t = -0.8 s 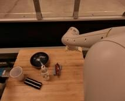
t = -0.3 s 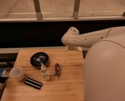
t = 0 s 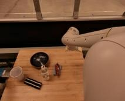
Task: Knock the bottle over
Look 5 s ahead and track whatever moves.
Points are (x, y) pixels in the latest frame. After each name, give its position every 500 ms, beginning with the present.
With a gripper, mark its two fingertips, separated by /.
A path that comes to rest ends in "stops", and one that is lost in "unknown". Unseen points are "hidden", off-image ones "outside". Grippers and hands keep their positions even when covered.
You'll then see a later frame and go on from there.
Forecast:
small clear bottle with white label: (45, 73) (45, 73) (45, 73) (45, 73) (45, 73) (45, 73) (45, 73) (45, 73) (45, 73) (43, 74) (39, 75)
robot's right gripper: (67, 51)/(80, 51) (67, 51)/(80, 51) (69, 51)/(77, 51) (73, 51)/(74, 51) (66, 54)/(67, 54) (63, 59)/(64, 59) (63, 60)/(64, 60) (61, 69)/(62, 69) (57, 76)/(57, 76) (51, 75)/(52, 74) (43, 71)/(43, 70)

